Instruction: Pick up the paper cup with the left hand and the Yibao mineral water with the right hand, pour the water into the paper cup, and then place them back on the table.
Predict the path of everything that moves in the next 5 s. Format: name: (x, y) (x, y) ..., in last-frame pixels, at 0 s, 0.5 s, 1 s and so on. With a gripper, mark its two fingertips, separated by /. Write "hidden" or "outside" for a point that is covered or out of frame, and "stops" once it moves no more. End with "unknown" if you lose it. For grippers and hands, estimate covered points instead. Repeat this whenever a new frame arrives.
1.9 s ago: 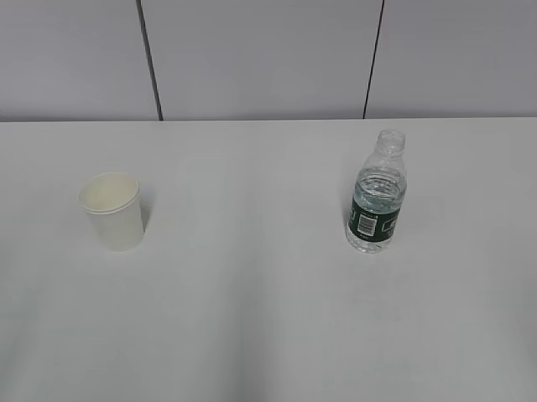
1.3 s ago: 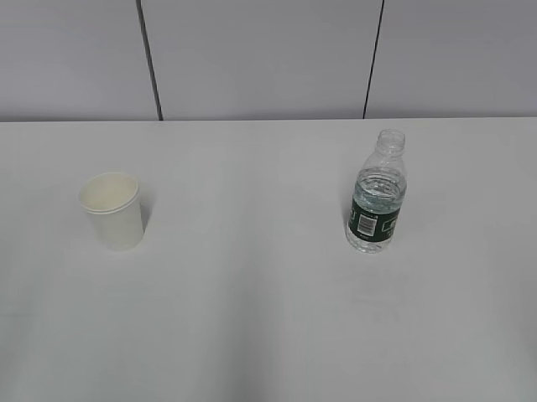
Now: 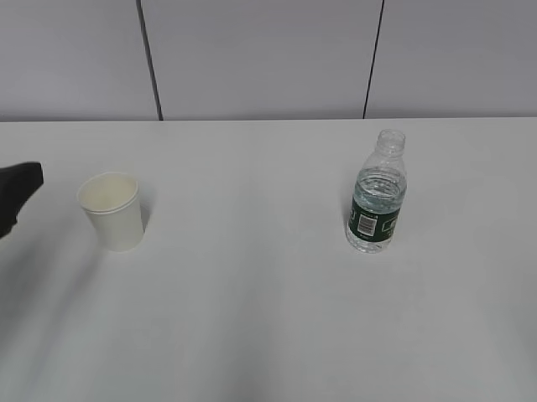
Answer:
white paper cup: (113, 212) (113, 212) (113, 212) (113, 212) (113, 212) (113, 212) (113, 211) (112, 210) (115, 210) (126, 183) (142, 178)
robot's left gripper: outside/(27, 169) (16, 213)/(65, 221) (56, 238)/(106, 252) (70, 233)/(119, 244) (86, 229)/(133, 240) (98, 219)/(142, 227) (101, 213)/(143, 220) (106, 213)/(138, 219) (110, 214)/(138, 219) (125, 185)/(154, 194) (142, 180)/(170, 193)

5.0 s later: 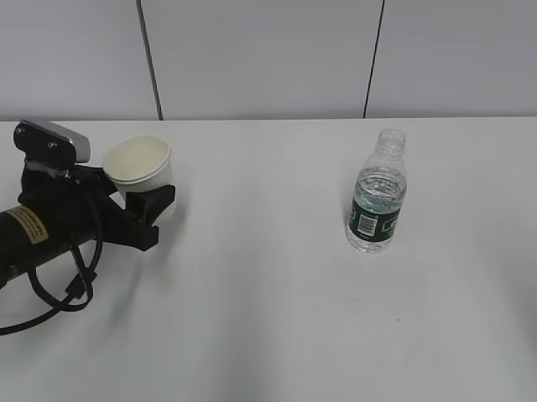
white paper cup: (142, 178) (143, 180) (143, 180) (143, 180) (143, 180) (143, 180) (143, 180) (143, 181) (151, 186) (179, 200) (209, 217)
clear water bottle with green label: (378, 195) (378, 195) (378, 195) (378, 195) (378, 195) (378, 195) (377, 193) (376, 193) (364, 186) (320, 168) (265, 152)
robot's left gripper: (142, 179)/(169, 192) (143, 182)/(170, 195) (143, 182)/(170, 195) (142, 182)/(169, 195) (142, 182)/(169, 195) (142, 182)/(170, 194) (142, 183)/(170, 195) (142, 183)/(170, 195) (148, 185)/(175, 199) (184, 204)/(209, 221) (207, 219)/(232, 237)
robot's right gripper: outside outside (492, 197)/(535, 180) (402, 235)/(442, 212) (374, 225)/(414, 208) (356, 221)/(393, 205) (347, 208)/(380, 190) (349, 210)/(374, 197) (345, 213)/(368, 199) (290, 185)/(312, 167) (241, 166)/(263, 144)

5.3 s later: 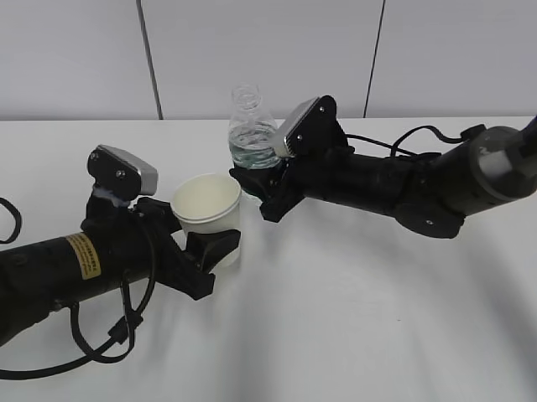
white paper cup: (209, 219) (209, 224) (208, 227) (209, 227) (213, 228) (213, 230) (212, 232) stops
robot's left gripper: (207, 220)/(232, 238) (206, 223)/(231, 242) (204, 228)/(229, 248) (206, 224)/(231, 244) (211, 226)/(234, 248) (210, 226)/(234, 248) (209, 230)/(232, 252) stops
robot's right gripper: (237, 170)/(257, 145) (242, 174)/(257, 142) (249, 168)/(260, 134) (252, 165)/(259, 129) (252, 159)/(257, 123) (254, 149)/(256, 114) (257, 146)/(258, 112) stops

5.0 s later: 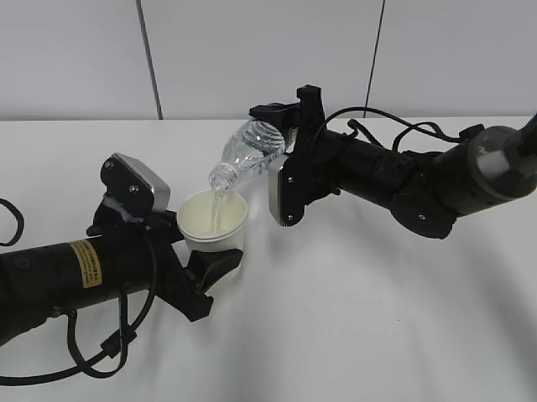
white paper cup: (213, 236) (213, 236) (213, 236) (213, 236) (213, 236) (212, 235) (206, 220) (185, 205) (136, 180) (136, 186) (137, 191)
clear water bottle with green label: (258, 144) (258, 144) (258, 144) (258, 144) (258, 144) (258, 143) (257, 137) (267, 103) (314, 117) (325, 128) (336, 139)
robot's left gripper: (211, 232)/(234, 255) (211, 232)/(234, 255) (211, 232)/(234, 255) (211, 233)/(233, 255) (211, 233)/(233, 255) (211, 233)/(233, 255) (205, 219)/(229, 238) (184, 205)/(212, 219) (132, 182)/(162, 190) (127, 178)/(156, 186) (134, 197)/(162, 205)
robot's right gripper: (259, 145)/(258, 112) (259, 144)/(258, 111) (259, 144)/(258, 111) (259, 144)/(257, 111) (259, 143)/(257, 111) (259, 143)/(257, 110) (250, 144)/(259, 108) (248, 124)/(272, 101) (288, 140)/(317, 126) (317, 170)/(347, 159) (317, 171)/(348, 160)

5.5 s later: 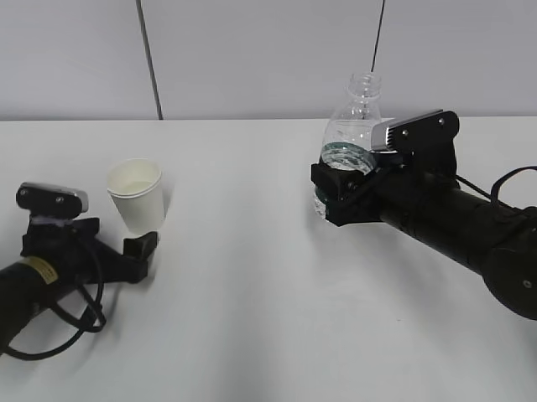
clear water bottle with green label: (348, 151) (342, 131) (334, 155) (330, 168) stops
robot's left gripper: (112, 226)/(151, 235) (80, 229)/(124, 240) (63, 174)/(112, 185) (59, 162)/(108, 172) (59, 164)/(108, 174) (59, 166)/(108, 177) (63, 184)/(114, 197) outside/(14, 320) outside outside outside
robot's right gripper: (317, 171)/(348, 160) (313, 143)/(344, 134) (308, 173)/(337, 166) (306, 184)/(334, 176) (304, 196)/(340, 185) (324, 222)/(362, 209) (391, 229)/(434, 209) (492, 303)/(535, 271) outside outside outside

